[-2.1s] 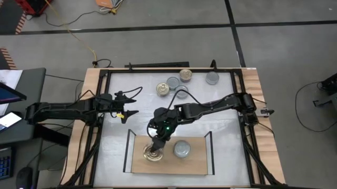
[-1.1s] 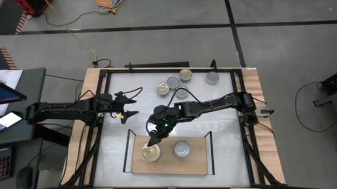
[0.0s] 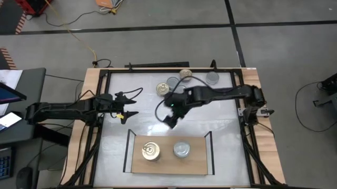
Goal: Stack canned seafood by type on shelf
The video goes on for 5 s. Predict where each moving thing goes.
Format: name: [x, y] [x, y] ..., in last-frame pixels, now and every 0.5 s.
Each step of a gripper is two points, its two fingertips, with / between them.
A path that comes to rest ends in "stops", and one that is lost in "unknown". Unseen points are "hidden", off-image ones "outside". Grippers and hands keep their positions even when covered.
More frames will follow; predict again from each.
silver can: [182, 92] [182, 92] [182, 92] [186, 95] [192, 99] [197, 105] [200, 108] [200, 108] [202, 107] [207, 107] [207, 107]
robot's right gripper: [166, 125]/[172, 120] [190, 97]/[197, 90] [187, 92]/[194, 87] [190, 97]/[197, 92] [198, 103]/[205, 98] [203, 108]/[211, 103] [203, 107]/[210, 103] [203, 108]/[210, 106] [205, 107]/[208, 106] [211, 107]/[211, 107] [217, 105]/[218, 105]

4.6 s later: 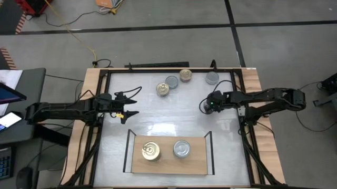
silver can: [207, 107] [207, 107] [206, 107] [202, 107] [201, 106] [203, 105] [204, 104] [203, 103] [203, 103] [199, 110] [185, 125]
robot's right gripper: [213, 107]/[213, 107] [217, 105]/[218, 104] [207, 104]/[214, 101] [195, 105]/[198, 96] [193, 106]/[195, 98] [199, 108]/[200, 100] [202, 108]/[201, 99] [201, 106]/[199, 97] [204, 107]/[203, 99] [201, 112]/[201, 108] [186, 125]/[185, 122]

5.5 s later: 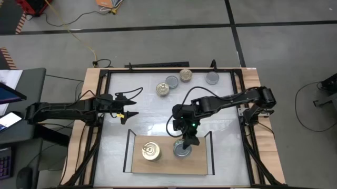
robot's left gripper: [137, 103]/[139, 112] [137, 104]/[139, 113] [137, 104]/[139, 114] [137, 105]/[138, 114] [137, 105]/[138, 114] [136, 105]/[138, 114] [137, 97]/[140, 106] [146, 87]/[151, 95] [160, 79]/[165, 87] [156, 82]/[161, 90] [156, 83]/[160, 90]
robot's right gripper: [184, 149]/[183, 145] [182, 148]/[182, 144] [183, 148]/[185, 143] [188, 148]/[191, 142] [198, 135]/[200, 128] [209, 106]/[214, 100] [202, 97]/[207, 93] [196, 86]/[202, 83] [196, 83]/[202, 79] [201, 80]/[206, 76] [200, 81]/[205, 76]

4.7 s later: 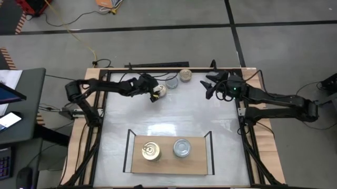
gold pull-tab can: [160, 91] [160, 91] [160, 91] [160, 91] [158, 91] [154, 86] [151, 83] [150, 81] [150, 80] [150, 80] hidden
robot's left gripper: [155, 82]/[160, 91] [154, 83]/[157, 88] [153, 84]/[156, 87] [154, 86]/[156, 89] [154, 87]/[154, 87] [150, 87]/[150, 87] [146, 88]/[146, 88] [147, 80]/[148, 85] [155, 81]/[154, 90] [157, 86]/[153, 94] [160, 85]/[154, 92]

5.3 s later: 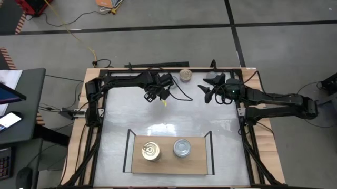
gold pull-tab can: [152, 83] [153, 85] [152, 87] [151, 88] [149, 98] [146, 115] [147, 129] [149, 143] [150, 151] stops
robot's left gripper: [163, 86]/[157, 93] [161, 85]/[154, 93] [159, 81]/[151, 88] [156, 81]/[152, 84] [157, 84]/[155, 90] [149, 112]/[148, 117] [148, 144]/[145, 149] [151, 149]/[149, 154] [152, 151]/[150, 155] [152, 148]/[150, 153] [152, 144]/[150, 151]

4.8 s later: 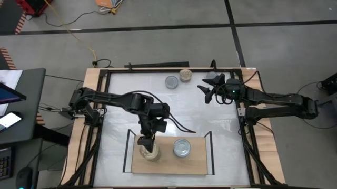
robot's left gripper: [152, 145]/[150, 152] [153, 141]/[151, 148] [153, 140]/[151, 148] [153, 138]/[150, 145] [155, 118]/[152, 127] [162, 91]/[162, 101] [172, 75]/[174, 85] [174, 78]/[177, 87] [166, 77]/[169, 84] [151, 80]/[154, 87] [146, 87]/[149, 94]
robot's right gripper: [198, 86]/[202, 80] [198, 86]/[202, 80] [198, 86]/[202, 80] [198, 86]/[202, 80] [198, 86]/[202, 80] [198, 86]/[202, 80] [198, 86]/[202, 80] [198, 86]/[202, 80] [188, 86]/[193, 81] [174, 87]/[179, 83] [172, 86]/[178, 82]

